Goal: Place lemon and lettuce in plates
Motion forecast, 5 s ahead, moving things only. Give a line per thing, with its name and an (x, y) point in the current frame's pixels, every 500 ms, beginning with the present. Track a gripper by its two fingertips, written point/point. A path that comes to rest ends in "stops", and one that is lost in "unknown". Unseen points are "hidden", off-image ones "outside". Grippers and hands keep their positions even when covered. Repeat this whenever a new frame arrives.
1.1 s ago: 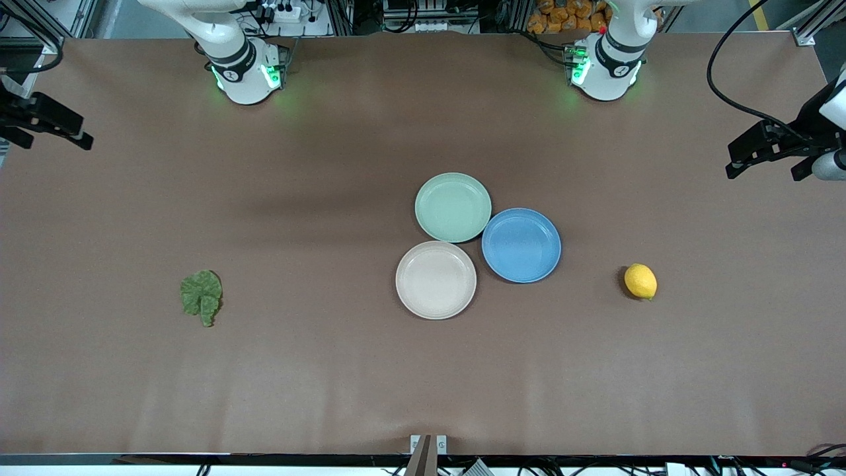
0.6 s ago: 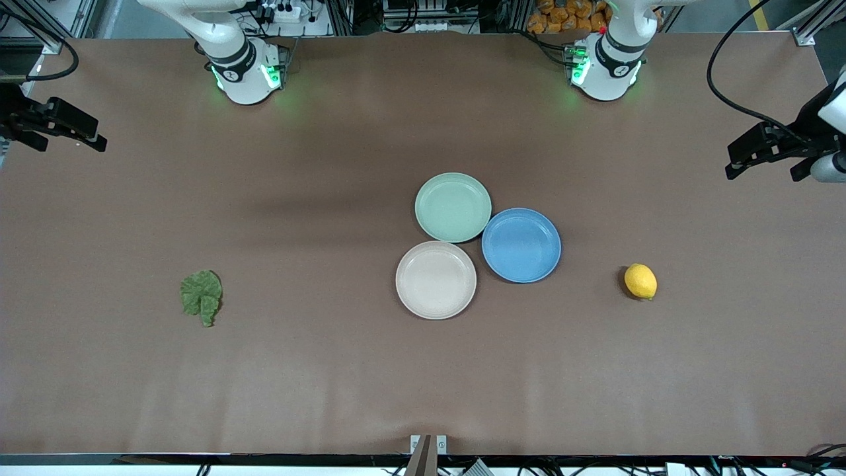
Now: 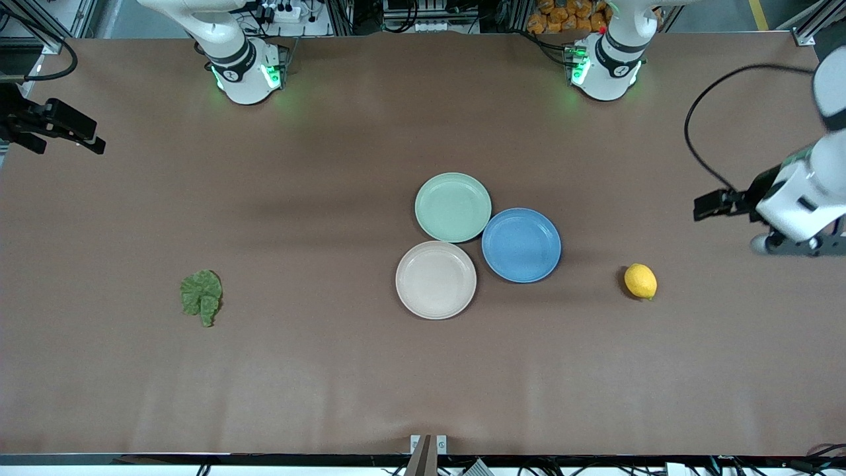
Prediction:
yellow lemon: (640, 282) (640, 282) (640, 282) (640, 282) (638, 282) (637, 283) (631, 291) (610, 303) (567, 304) (507, 289) (463, 283)
green lettuce leaf: (201, 296) (201, 296) (201, 296) (201, 296) (201, 296) (201, 296) (200, 296) (191, 287) (169, 256) (239, 214) (366, 181)
robot's left gripper: (697, 216)/(748, 216) (676, 259)/(719, 257) (648, 274)/(686, 271) (630, 284)/(666, 279) (624, 283)/(659, 278) (618, 282)/(650, 277) (622, 289)/(646, 285) (600, 308)/(625, 304) (553, 310)/(576, 300) (493, 296)/(516, 284) (447, 288)/(469, 279)
robot's right gripper: (48, 149)/(102, 149) (55, 159)/(107, 159) (119, 213)/(163, 214) (168, 278)/(205, 280) (180, 304)/(214, 306) (184, 309)/(215, 311) (194, 310)/(212, 312) (196, 306)/(197, 307) (177, 274)/(178, 274) (246, 232)/(248, 232) (367, 201)/(368, 202)

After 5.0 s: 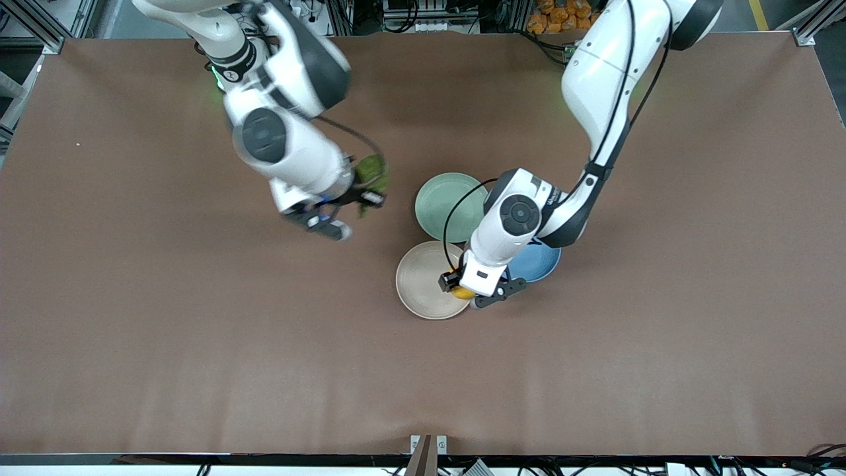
green lettuce leaf: (370, 180) (435, 174) (450, 191) (448, 202) stops
robot's left gripper: (447, 288)/(468, 279) (434, 287)/(465, 275) (472, 317)/(501, 300) (540, 331)/(570, 312) (595, 334)/(625, 314) (626, 297)/(657, 277) (637, 252)/(669, 234) (659, 237)/(695, 221) (702, 216)/(750, 206) (721, 174)/(776, 168) (724, 165)/(782, 164)
robot's right gripper: (370, 200)/(371, 201) (437, 189)/(438, 189) (452, 198)/(453, 199) (441, 198)/(457, 208) (423, 194)/(453, 217) (358, 182)/(393, 207) (245, 167)/(287, 186) (128, 173)/(177, 185) (62, 179)/(115, 182) (39, 176)/(93, 176) (47, 170)/(101, 168)

